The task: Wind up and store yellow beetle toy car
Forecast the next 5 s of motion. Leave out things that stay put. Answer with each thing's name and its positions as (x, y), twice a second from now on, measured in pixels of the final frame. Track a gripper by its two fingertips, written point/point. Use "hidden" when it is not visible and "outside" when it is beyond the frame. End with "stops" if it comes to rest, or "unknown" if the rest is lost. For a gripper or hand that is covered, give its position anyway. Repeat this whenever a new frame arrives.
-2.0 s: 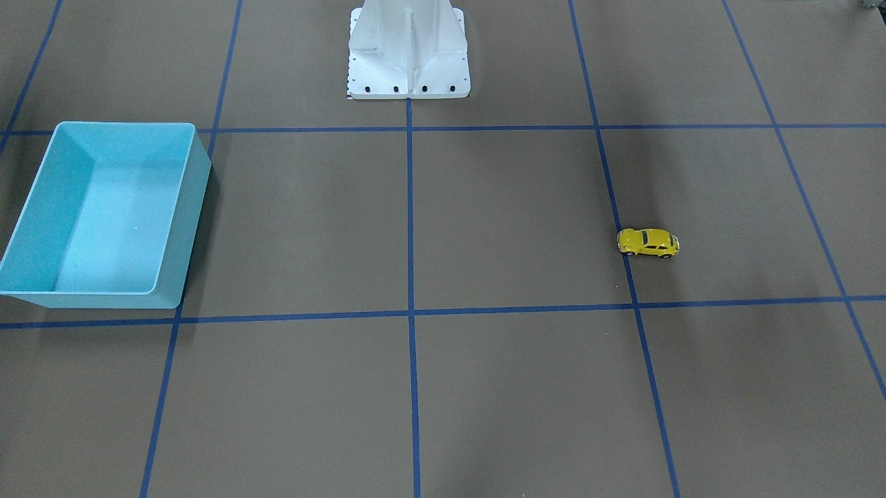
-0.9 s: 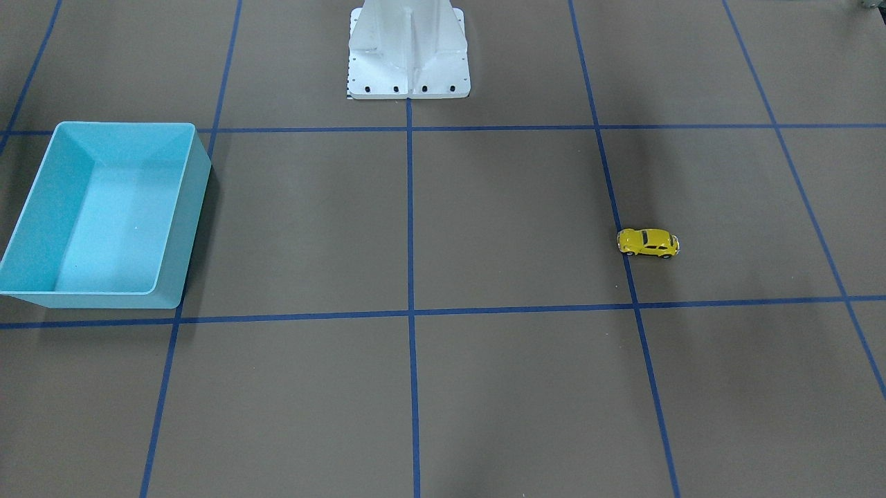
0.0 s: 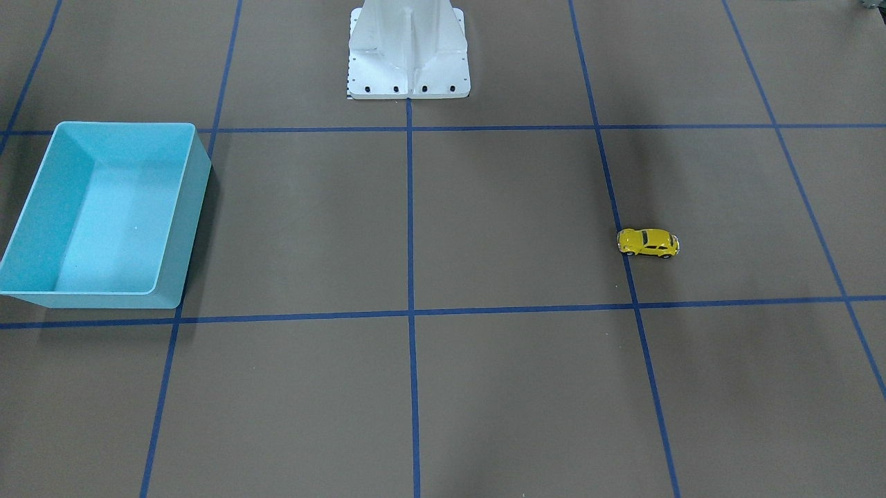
robot's left gripper: outside outside (832, 218)/(777, 194) (702, 242)/(657, 209) (638, 229)/(607, 193) (649, 248)/(641, 206) (645, 260)/(642, 219) (636, 267)/(634, 226) (638, 263)/(631, 222) (642, 261)/(635, 223) (634, 259)/(630, 229)

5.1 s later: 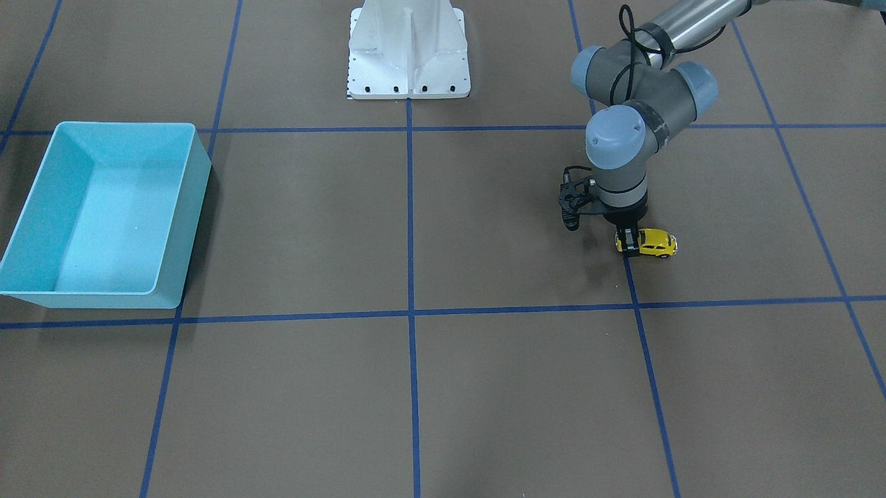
yellow beetle toy car: (647, 242) (637, 237) (627, 233) (607, 225) (563, 208) (553, 214) (548, 220) (548, 223) (548, 226) (555, 226) (566, 225)
robot's left gripper: (632, 257)/(628, 233) (617, 249)/(614, 227) (611, 247)/(608, 225) (602, 241)/(595, 218) (552, 222)/(546, 200) (536, 225)/(534, 203) (534, 231)/(531, 209) (530, 237)/(527, 215) (531, 239)/(528, 217) (539, 240)/(536, 218) (553, 241)/(549, 219)

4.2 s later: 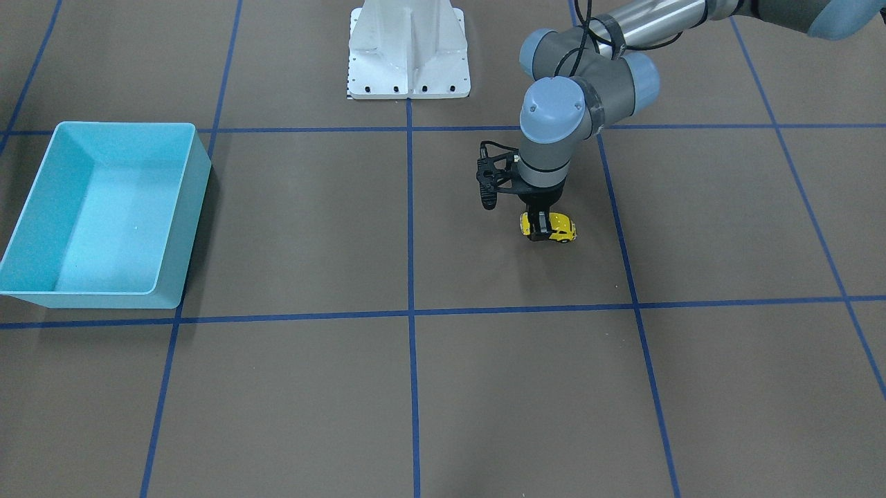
yellow beetle toy car: (548, 227) (559, 226) (571, 225) (582, 224) (598, 224) (614, 224) (624, 223) (633, 222) (641, 221) (649, 220) (654, 219)
robot's left gripper: (534, 239)/(530, 217) (544, 241)/(541, 219) (558, 240)/(555, 219) (572, 235)/(568, 213) (584, 236)/(580, 215) (599, 237)/(595, 216) (609, 235)/(605, 214) (617, 235)/(614, 214) (627, 233)/(624, 212) (632, 232)/(629, 211) (640, 231)/(637, 210)

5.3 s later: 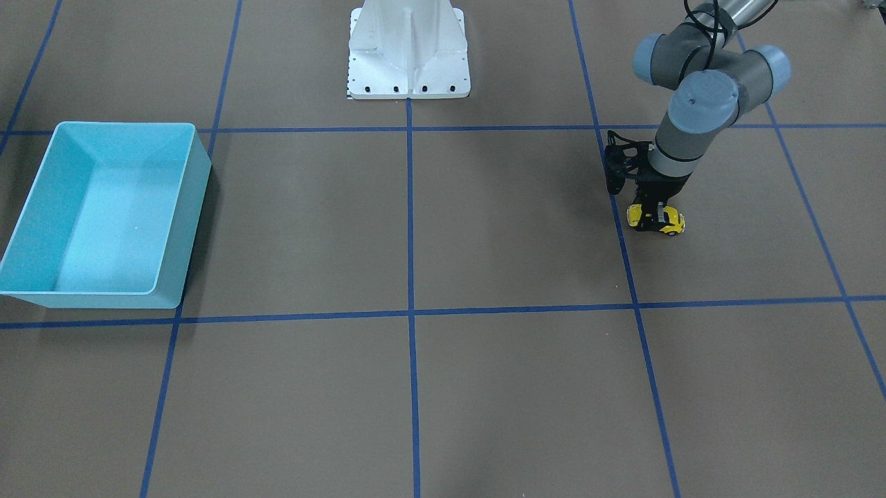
yellow beetle toy car: (656, 219) (554, 206) (452, 193) (352, 181) (315, 174) (278, 167) (253, 162) stops
robot's left gripper: (643, 231)/(640, 210) (649, 232)/(646, 211) (658, 240)/(650, 202) (677, 247)/(665, 208) (724, 255)/(699, 216) (797, 249)/(745, 220) outside/(826, 212) outside outside outside outside
robot's right gripper: outside outside outside outside outside outside outside (159, 153)/(93, 176) (262, 121)/(218, 152) (257, 139)/(235, 174) (266, 137)/(253, 172)

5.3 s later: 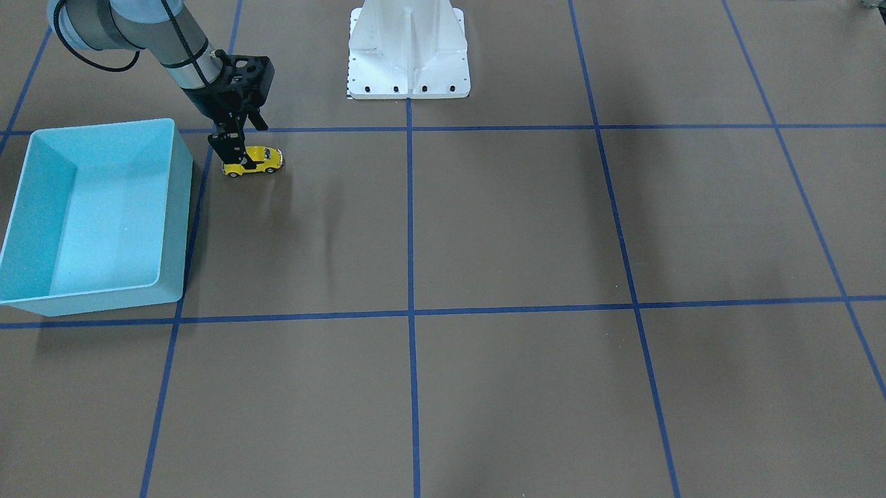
yellow beetle toy car: (253, 162) (253, 162) (253, 162) (253, 162) (253, 162) (256, 160) (262, 157) (226, 157) (178, 159) (143, 180) (110, 203)
robot's right gripper: (263, 130)/(254, 165) (258, 120)/(254, 155) (253, 122)/(251, 156) (246, 131)/(244, 165) (246, 137)/(245, 171) (253, 141)/(252, 174) (261, 150)/(260, 167) (275, 149)/(273, 169) (193, 145)/(188, 169) (103, 145)/(100, 167) (76, 181)/(76, 202)

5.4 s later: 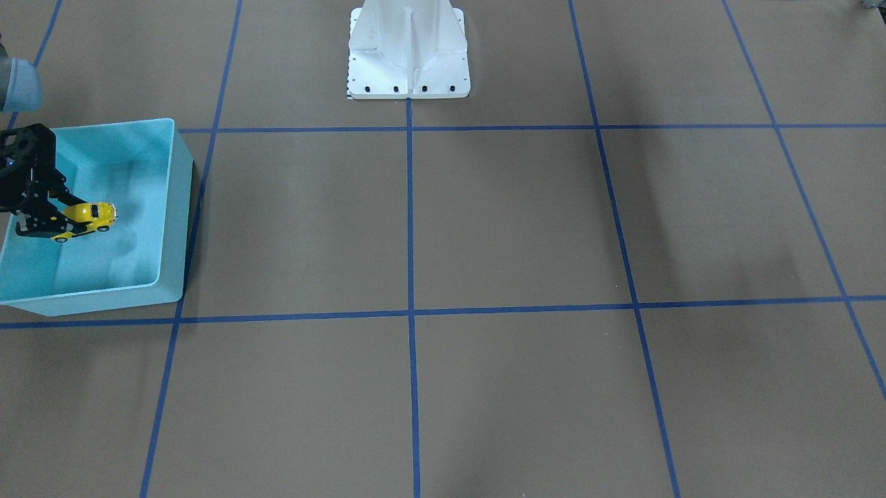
yellow beetle toy car: (83, 221) (97, 228) (110, 235) (116, 238) stops
robot's right gripper: (85, 209)/(85, 230) (107, 222)/(108, 242) (109, 206)/(110, 248) (96, 185)/(76, 235) outside outside outside outside outside stops

